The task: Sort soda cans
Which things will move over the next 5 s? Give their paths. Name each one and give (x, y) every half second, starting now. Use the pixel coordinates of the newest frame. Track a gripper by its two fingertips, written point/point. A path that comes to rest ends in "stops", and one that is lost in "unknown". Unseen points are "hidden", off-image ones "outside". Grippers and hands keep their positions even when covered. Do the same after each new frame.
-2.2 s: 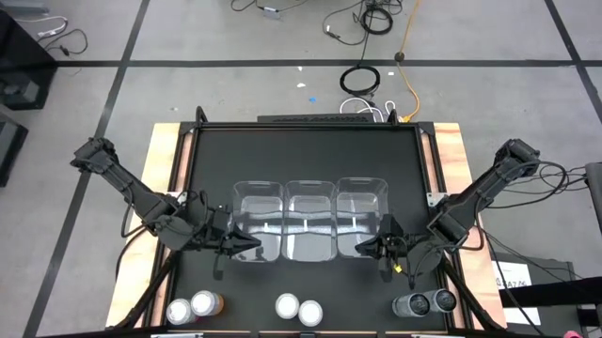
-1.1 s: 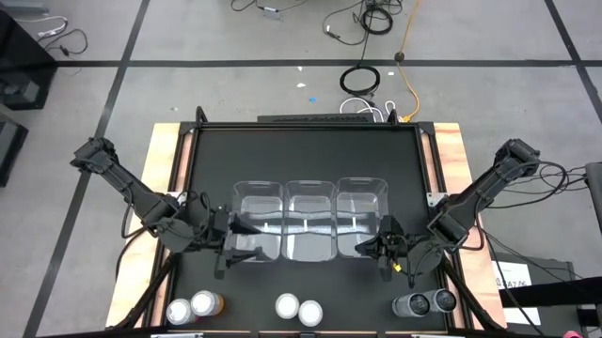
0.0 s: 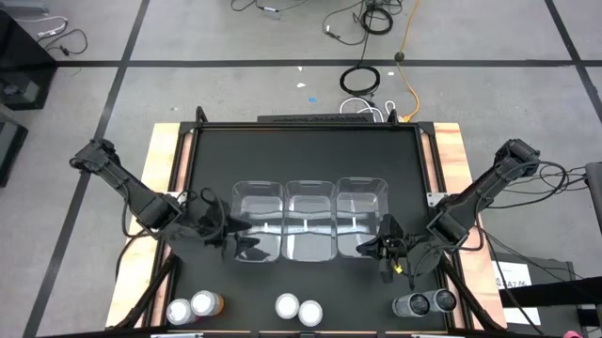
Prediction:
orange can with white top: (208, 303) (208, 303) (208, 303) (208, 303) (208, 304) (208, 304) (208, 304) (208, 304) (210, 302) (217, 290) (229, 267)
left gripper: (253, 225)/(252, 247) (236, 254)/(227, 275) (224, 286)/(204, 302) (219, 301)/(196, 315) (217, 303)/(194, 317) (215, 304)/(192, 317) (213, 303)/(195, 316) (213, 302)/(198, 315) (215, 297)/(202, 313) (222, 281)/(210, 301) (231, 256)/(219, 277)

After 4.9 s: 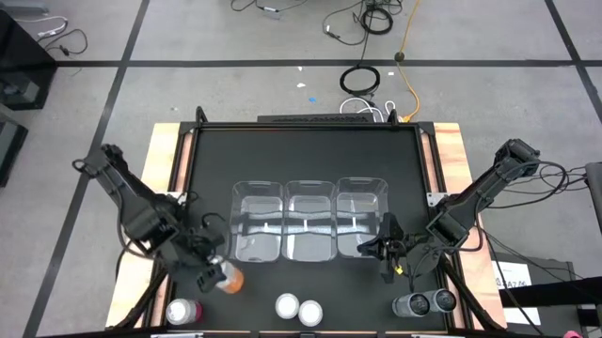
orange can with white top: (225, 275) (244, 236) (257, 216) (254, 212) (253, 212) (252, 210) (251, 208) stops
left gripper: (227, 264)/(215, 284) (246, 224)/(235, 246) (263, 209)/(250, 227) (263, 207)/(249, 223) (262, 207)/(250, 224) (262, 206)/(250, 223) (260, 204)/(250, 221) (260, 203)/(249, 220) (261, 203)/(248, 220) (262, 201)/(244, 219) (262, 198)/(243, 217)

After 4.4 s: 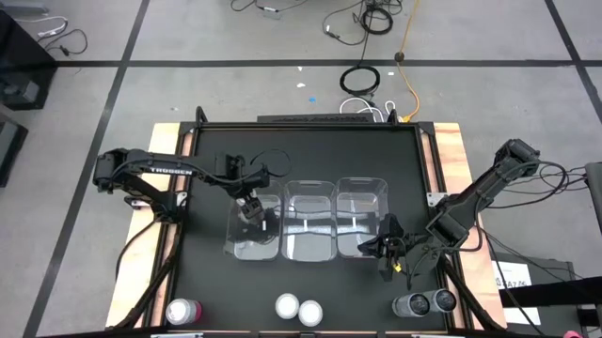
left gripper: (262, 202)/(245, 220) (262, 199)/(243, 217) (261, 196)/(242, 215) (250, 210)/(228, 229) (223, 250)/(198, 269) (201, 287)/(172, 305) (197, 300)/(168, 317) stops

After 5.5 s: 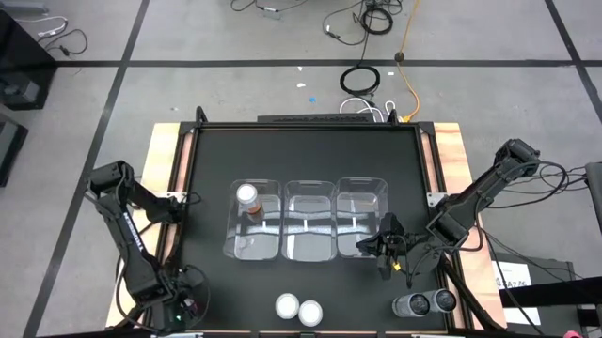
pink can with white top: (181, 309) (181, 309) (181, 309) (181, 310) (182, 311) (182, 312) (182, 312) (182, 311) (192, 305) (247, 261) (287, 221)
left gripper: (192, 301)/(167, 320) (191, 301)/(169, 320) (190, 301)/(172, 320) (188, 302)/(174, 320) (188, 302)/(175, 321) (189, 303)/(176, 322) (189, 303)/(176, 322) (189, 302)/(176, 321) (196, 296)/(184, 315) (248, 251)/(240, 272) (288, 211)/(279, 232)

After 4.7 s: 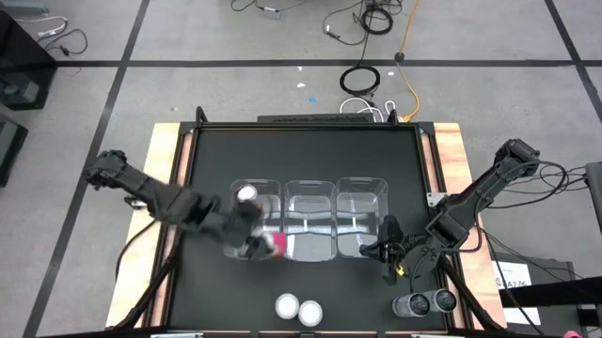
pink can with white top: (269, 243) (300, 206) (301, 201) (298, 204) stops
left gripper: (269, 233)/(262, 254) (301, 197)/(291, 217) (312, 194)/(299, 210) (311, 199)/(297, 215) (312, 200)/(299, 217) (313, 202)/(299, 219) (312, 205)/(298, 221) (313, 204)/(298, 221) (315, 202)/(296, 222) (318, 199)/(294, 220) (318, 196)/(294, 215)

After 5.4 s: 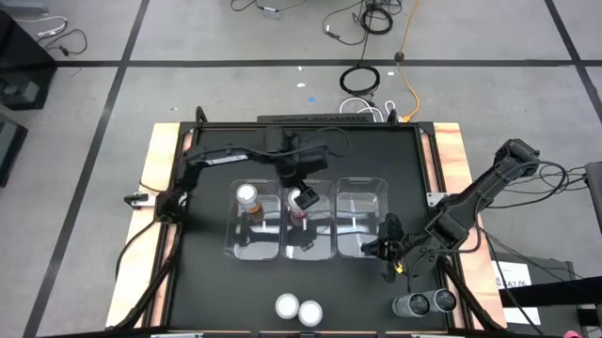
left gripper: (317, 192)/(294, 210) (294, 227)/(274, 252) (302, 268)/(287, 297) (286, 252)/(281, 282) (260, 250)/(253, 278) (239, 248)/(227, 275) (226, 244)/(211, 271) stops
right gripper: (360, 247)/(360, 250) (364, 257)/(364, 260) (362, 261)/(362, 264) (339, 272)/(339, 275) (314, 287)/(319, 297) (311, 291)/(319, 313) (312, 301)/(318, 324) (314, 304)/(318, 323) (320, 299)/(321, 316) (331, 294)/(334, 316) (337, 295)/(340, 316)

